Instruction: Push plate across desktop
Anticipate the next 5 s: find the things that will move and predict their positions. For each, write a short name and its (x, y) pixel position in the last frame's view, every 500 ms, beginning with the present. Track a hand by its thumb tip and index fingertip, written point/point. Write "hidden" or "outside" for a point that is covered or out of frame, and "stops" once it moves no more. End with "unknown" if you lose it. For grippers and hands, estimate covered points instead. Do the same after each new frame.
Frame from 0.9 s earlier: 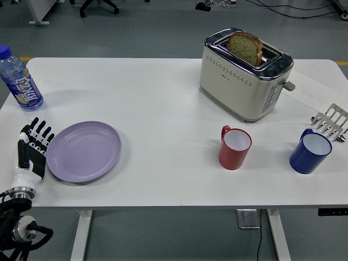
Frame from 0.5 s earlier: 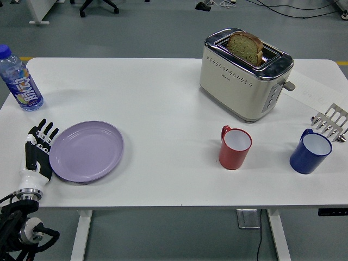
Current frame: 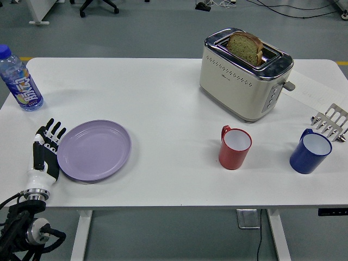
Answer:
purple plate: (94, 151) (104, 151) (117, 151) (127, 152) (137, 154) (146, 157) (156, 160) (165, 163) (172, 167) (176, 169) (177, 170)
black and white robot hand: (43, 127)/(53, 119) (52, 125)/(61, 117) (66, 124)/(76, 115) (76, 122)/(85, 114) (89, 126)/(99, 118) (100, 128)/(110, 120) (109, 128)/(119, 119) (118, 128)/(129, 120) (126, 128)/(137, 120) (125, 125)/(136, 117) (101, 116)/(112, 108)

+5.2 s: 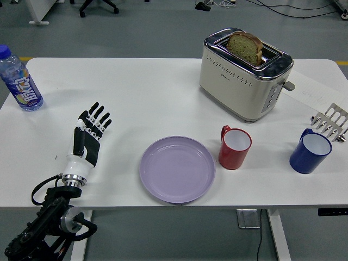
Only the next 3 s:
black and white robot hand: (86, 111)/(97, 103) (33, 104)/(47, 97) (12, 109)/(28, 104) (2, 108)/(16, 102) (0, 108)/(12, 102) stops

